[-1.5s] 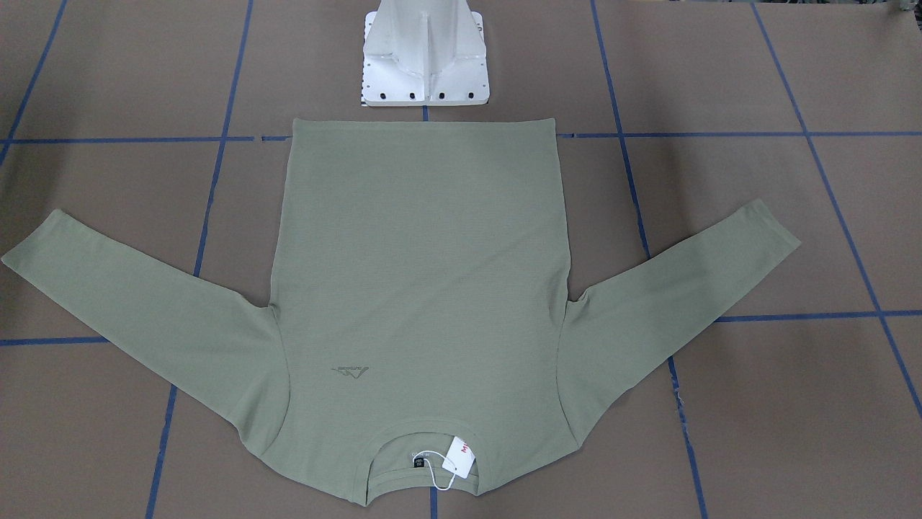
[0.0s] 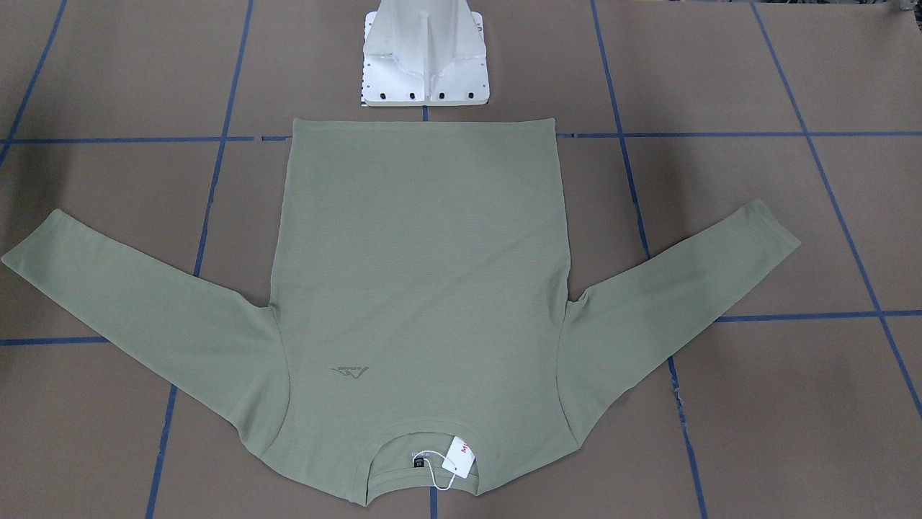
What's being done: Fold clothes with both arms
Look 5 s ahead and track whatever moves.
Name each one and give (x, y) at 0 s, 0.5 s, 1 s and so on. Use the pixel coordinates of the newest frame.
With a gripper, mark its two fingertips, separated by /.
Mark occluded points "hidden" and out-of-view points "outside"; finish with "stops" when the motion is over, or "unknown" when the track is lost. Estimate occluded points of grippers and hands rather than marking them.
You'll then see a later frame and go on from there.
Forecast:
robot's right gripper: outside outside (14, 235)/outside (44, 227)/outside (54, 238)/(1, 249) (53, 240)/(0, 249) (56, 238)/(7, 248) (55, 239)/(12, 247) (53, 238)/(12, 245) (46, 240)/(23, 245) (42, 243)/(39, 243)

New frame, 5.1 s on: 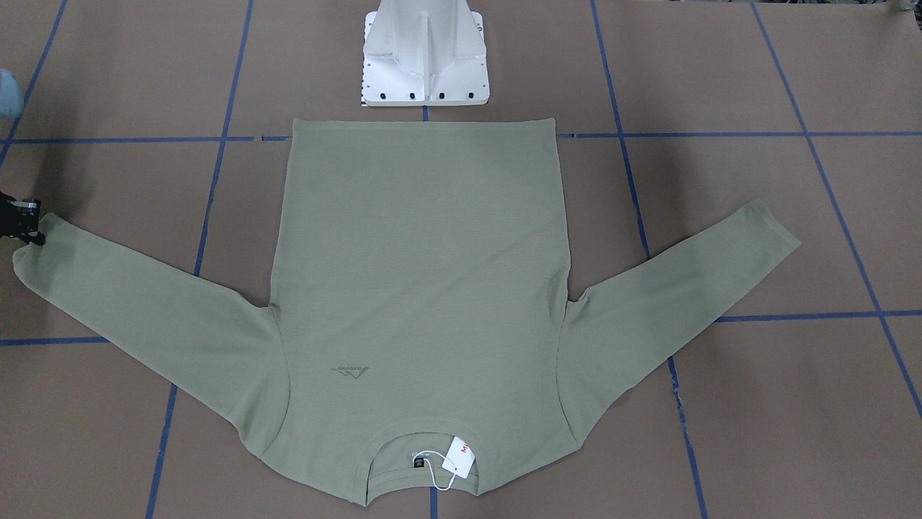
green long-sleeved shirt: (412, 311) (419, 312) (425, 313) (434, 313) (444, 313) (448, 310) stops
robot's left gripper: outside outside outside outside outside outside outside outside outside outside/(917, 229) (903, 227)/(855, 229)
robot's right gripper: (43, 242)/(41, 243) (66, 244)/(64, 244) (128, 283)/(126, 284) (273, 300)/(271, 301) (452, 285)/(450, 286) (528, 255)/(526, 256) (547, 260)/(545, 261) (566, 260)/(562, 262) (610, 235)/(565, 257) (581, 237)/(527, 251) (474, 233)/(415, 238)

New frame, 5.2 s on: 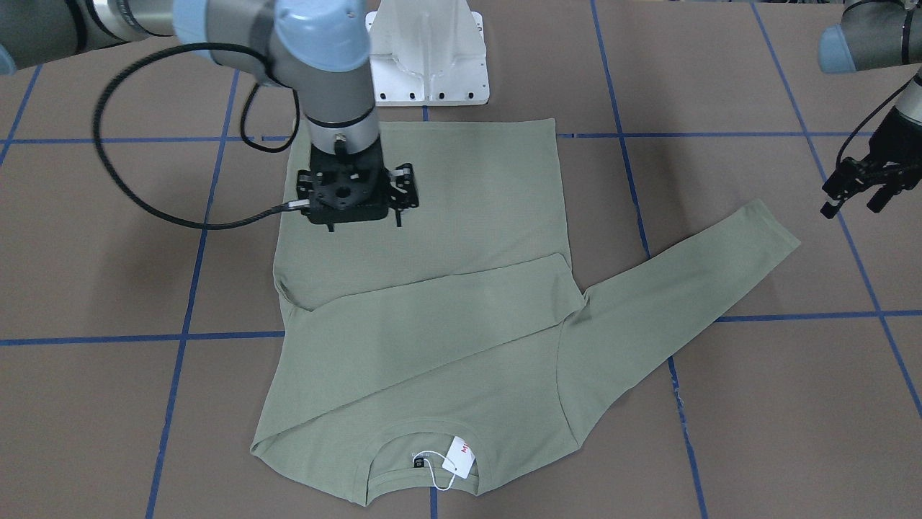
robot's left gripper: (871, 214)/(827, 218) (804, 201)/(768, 212) (797, 203)/(762, 217) (798, 211)/(763, 226) (790, 216)/(755, 231) (789, 217)/(754, 231) (793, 217)/(757, 232) (794, 216)/(759, 231) (791, 218)/(760, 232) (782, 223)/(763, 232) (774, 226)/(763, 231)
robot's right gripper: (400, 224)/(339, 229) (254, 205)/(188, 215) (224, 203)/(158, 214) stops

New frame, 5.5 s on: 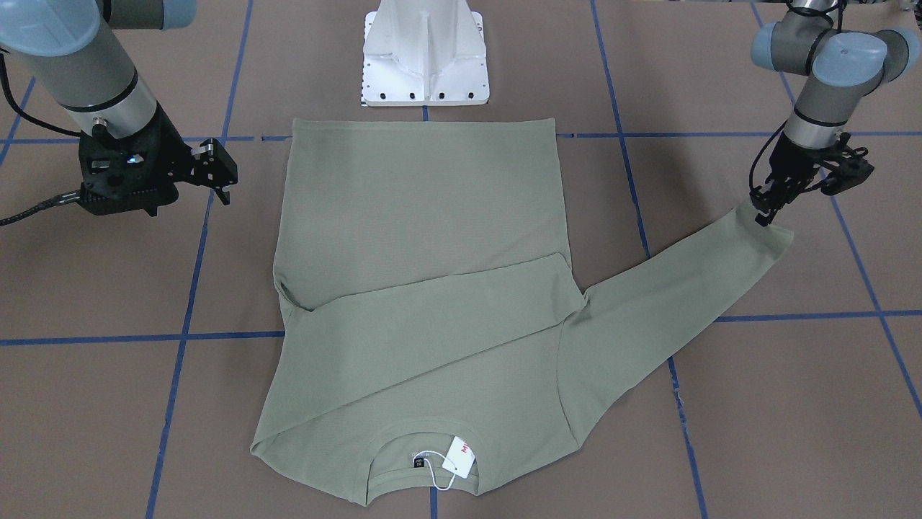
green long-sleeved shirt: (451, 307) (446, 308) (440, 308) (433, 308) (428, 308) stops
robot's left gripper: (760, 224)/(759, 224) (705, 229)/(704, 230) (625, 279)/(624, 279) (533, 291)/(531, 292) (387, 261)/(385, 262) (325, 250)/(323, 250) (306, 247)/(304, 248) (298, 248)/(294, 248) (334, 244)/(287, 245) (437, 230)/(385, 229) (539, 198)/(489, 192)
robot's right gripper: (225, 201)/(159, 212) (206, 193)/(139, 202) (168, 177)/(101, 183) (154, 174)/(87, 178) (153, 175)/(86, 179) (152, 176)/(86, 179) (151, 176)/(84, 179) (143, 175)/(76, 177) (144, 175)/(77, 178) (175, 175)/(111, 177) (271, 158)/(219, 158)

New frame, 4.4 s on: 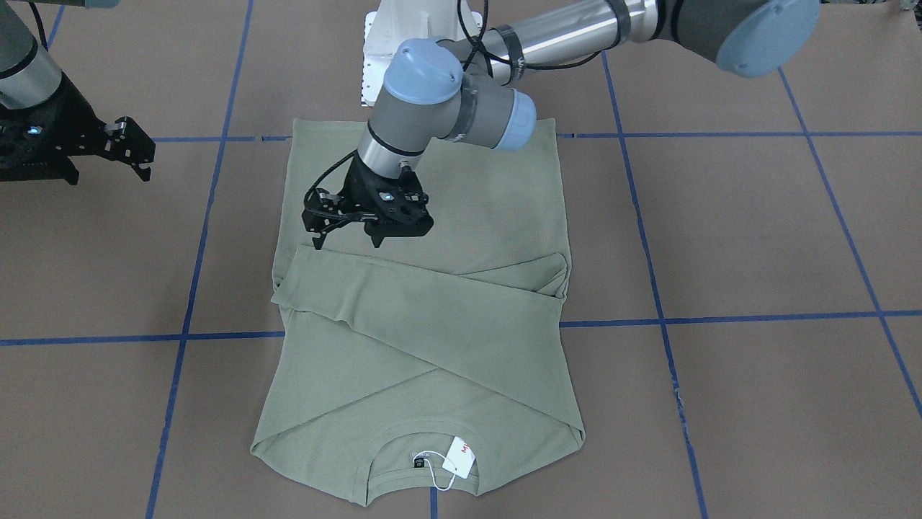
robot's left gripper: (412, 238)/(359, 237) (523, 204)/(473, 199) (555, 183)/(506, 175) (552, 179)/(503, 171) (552, 180)/(503, 171) (551, 179)/(502, 170) (550, 180)/(501, 171) (548, 180)/(499, 171) (548, 181)/(499, 173) (552, 169)/(508, 168) (568, 124)/(529, 130)
robot's right gripper: (159, 176)/(93, 179) (255, 163)/(200, 163) (297, 140)/(251, 140) (317, 130)/(272, 131) (326, 136)/(283, 137) (324, 136)/(281, 136) (319, 137)/(278, 136) (309, 139)/(288, 138) (303, 134)/(302, 134) (307, 127)/(306, 127) (308, 128)/(307, 128)

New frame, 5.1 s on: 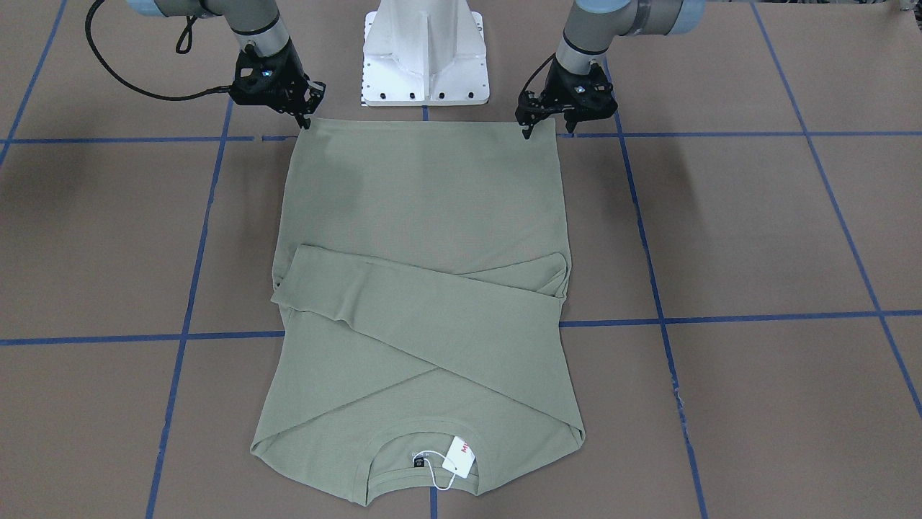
green long-sleeved shirt: (422, 304) (422, 304) (422, 304) (422, 304) (422, 304) (422, 304) (422, 304) (421, 302) (416, 274) (409, 240) (408, 250)
robot's left gripper: (568, 119)/(529, 126) (562, 106)/(525, 113) (569, 120)/(532, 127) (564, 127)/(528, 133) (558, 128)/(527, 133) (551, 130)/(534, 133) (547, 131)/(538, 133) (540, 119)/(539, 119) (534, 86)/(533, 86) (526, 39)/(525, 39) (528, 21)/(526, 21)
robot's right gripper: (309, 128)/(308, 128) (311, 126)/(310, 126) (311, 125)/(310, 125) (312, 125)/(311, 125) (311, 126)/(310, 126) (310, 126)/(310, 126) (310, 126)/(310, 126) (307, 124)/(307, 124) (295, 86)/(294, 86) (281, 29)/(280, 30) (278, 34)/(278, 34)

